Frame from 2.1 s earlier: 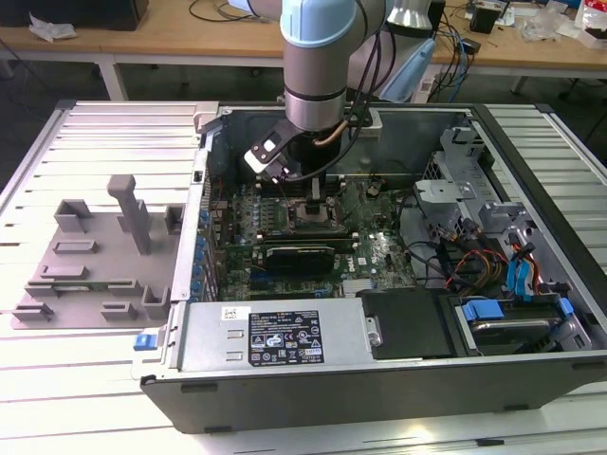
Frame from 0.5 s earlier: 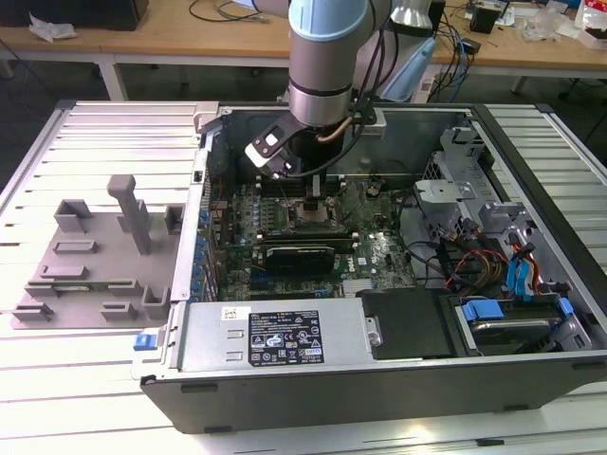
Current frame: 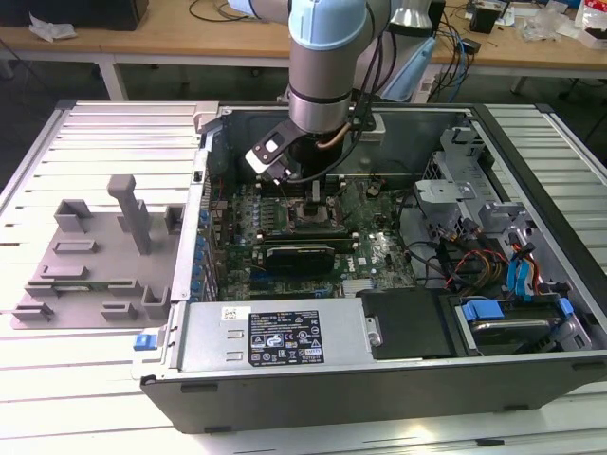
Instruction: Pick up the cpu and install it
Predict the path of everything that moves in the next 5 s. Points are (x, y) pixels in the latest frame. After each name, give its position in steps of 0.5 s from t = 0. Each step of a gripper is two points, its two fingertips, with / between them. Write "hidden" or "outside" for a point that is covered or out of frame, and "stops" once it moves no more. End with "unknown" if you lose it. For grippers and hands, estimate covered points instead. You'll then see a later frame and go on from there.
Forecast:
gripper: (310, 214)/(310, 214) (310, 214)/(310, 214) (309, 213)/(309, 213) (309, 212)/(309, 212) (311, 202)/(311, 202) (312, 194)/(312, 194) stops

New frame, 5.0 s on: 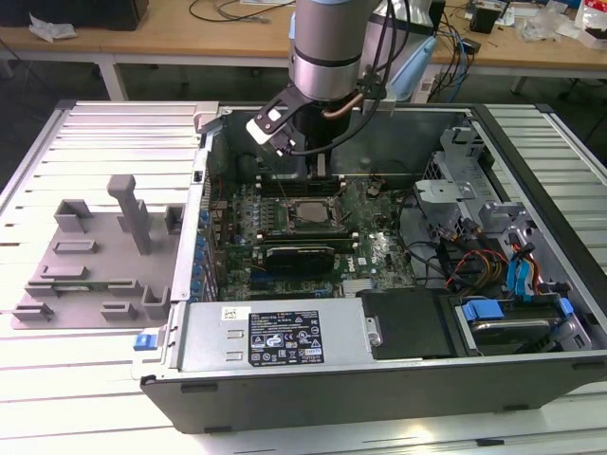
gripper: (314, 192)/(314, 192) (314, 187)/(314, 187) (315, 182)/(315, 182) (315, 179)/(315, 179) (320, 179)/(320, 179) (334, 179)/(334, 178) (347, 178)/(346, 178) (355, 178)/(355, 178) (365, 178)/(365, 178) (374, 180)/(374, 179) (374, 183)/(374, 182)

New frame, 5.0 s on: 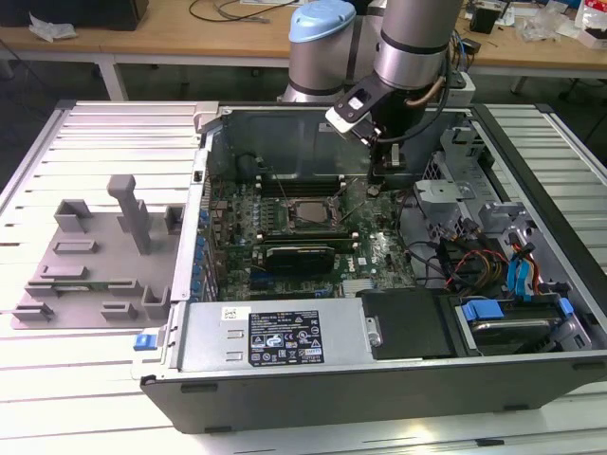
metal CPU socket retention frame: (349, 200) (349, 200) (349, 200) (349, 200) (349, 200) (343, 198) (335, 197) (327, 203) (319, 208) (312, 212) (312, 212)
gripper: (374, 183)/(374, 182) (374, 185)/(374, 185) (373, 190)/(372, 189) (372, 192)/(372, 192) (371, 192)/(371, 192) (367, 192)/(367, 192) (358, 192)/(358, 191) (352, 191)/(352, 191) (342, 191)/(342, 190) (330, 190)/(330, 189) (326, 191)/(325, 191)

